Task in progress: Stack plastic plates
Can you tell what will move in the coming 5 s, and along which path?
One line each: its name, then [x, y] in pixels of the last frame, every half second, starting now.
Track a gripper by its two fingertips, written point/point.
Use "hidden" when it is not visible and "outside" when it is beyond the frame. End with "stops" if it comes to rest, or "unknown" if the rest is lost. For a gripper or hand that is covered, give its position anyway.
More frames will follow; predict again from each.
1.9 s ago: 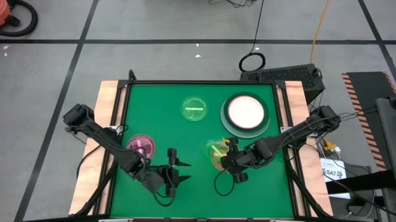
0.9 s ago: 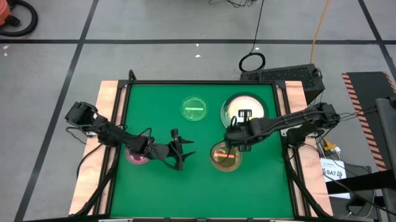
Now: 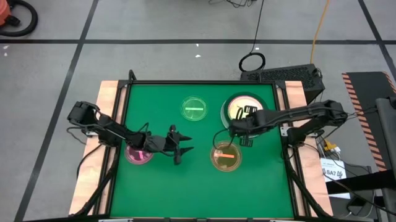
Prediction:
robot's right gripper: [243, 125]/[243, 125] [247, 122]/[247, 122] [246, 119]/[246, 119] [244, 120]/[245, 119] [243, 122]/[244, 118] [235, 123]/[236, 119] [233, 139]/[234, 134] [236, 154]/[237, 149] [237, 162]/[238, 157] [235, 165]/[235, 160] [233, 169]/[232, 164]

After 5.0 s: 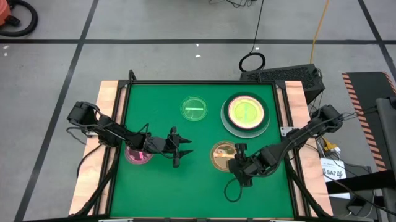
translucent orange plate: [226, 156] [226, 156] [226, 156] [226, 156] [226, 156] [224, 157] [222, 158] [220, 158] [220, 156] [222, 153] [228, 139]
robot's right gripper: [233, 169]/[232, 164] [232, 175]/[231, 167] [232, 175]/[230, 167] [232, 174]/[230, 168] [231, 172]/[231, 170] [231, 171]/[231, 170] [228, 172]/[228, 172] [226, 170]/[225, 170] [226, 169]/[226, 169] [226, 166]/[226, 166] [230, 154]/[230, 154]

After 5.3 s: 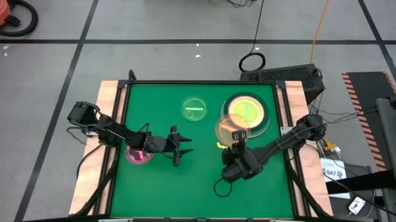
translucent orange plate: [233, 130] [237, 121] [237, 116] [242, 113] [245, 111] stops
robot's right gripper: [235, 145]/[235, 145] [237, 135]/[237, 135] [235, 129]/[235, 129] [241, 127]/[241, 127] [244, 123]/[244, 123] [245, 121]/[245, 121] [242, 120]/[242, 120] [243, 120]/[243, 120] [242, 120]/[243, 119] [242, 123]/[243, 118] [234, 124]/[237, 119]

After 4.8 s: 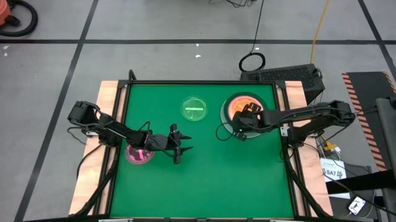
translucent green plate: [194, 109] [194, 109] [194, 109] [194, 109] [194, 109] [194, 109] [194, 109] [194, 108] [194, 108] [197, 108] [215, 110]
robot's left gripper: [192, 139]/[193, 147] [190, 132]/[192, 140] [188, 123]/[191, 131] [188, 121]/[189, 129] [188, 119]/[189, 127] [185, 116]/[186, 123] [187, 114]/[186, 122] [186, 116]/[185, 120] [184, 116]/[184, 116] [189, 119]/[189, 119] [204, 119]/[204, 119]
robot's right gripper: [238, 121]/[241, 116] [226, 138]/[228, 133] [220, 151]/[221, 146] [221, 153]/[222, 148] [220, 155]/[222, 149] [221, 154]/[223, 149] [225, 154]/[226, 149] [226, 155]/[227, 149] [226, 155]/[227, 149] [228, 156]/[229, 150] [244, 157]/[246, 151]

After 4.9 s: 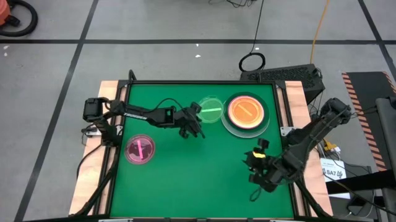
translucent green plate: [210, 110] [234, 110] [242, 112] [243, 112] stops
robot's left gripper: [200, 120]/[200, 120] [220, 118]/[220, 118] [230, 120]/[230, 120] [233, 119]/[233, 119] [234, 117]/[234, 118] [235, 117]/[234, 118] [238, 113]/[235, 118] [220, 119]/[219, 125] [202, 142]/[201, 148] [190, 147]/[189, 153] [166, 155]/[167, 162]
robot's right gripper: [242, 160]/[243, 154] [248, 152]/[250, 146] [251, 155]/[253, 149] [251, 156]/[253, 149] [251, 156]/[253, 149] [251, 156]/[253, 149] [251, 156]/[253, 149] [251, 156]/[253, 149] [249, 158]/[251, 152] [247, 167]/[249, 160] [242, 173]/[243, 166]

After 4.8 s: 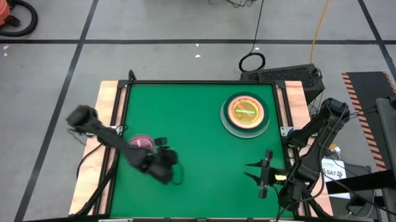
translucent pink plate: [140, 149] [140, 149] [140, 149] [140, 149] [140, 149] [140, 149] [140, 149] [141, 148] [143, 147] [144, 146] [150, 148]
robot's left gripper: [176, 151]/[177, 158] [158, 163]/[159, 170] [146, 167]/[147, 174] [142, 166]/[142, 173] [143, 162]/[143, 169] [143, 160]/[143, 166] [144, 158]/[145, 164] [144, 159]/[145, 163] [145, 160]/[145, 160] [145, 159]/[145, 159] [149, 161]/[149, 161]
robot's right gripper: [245, 172]/[246, 165] [233, 168]/[235, 161] [220, 159]/[222, 153] [217, 153]/[218, 147] stops

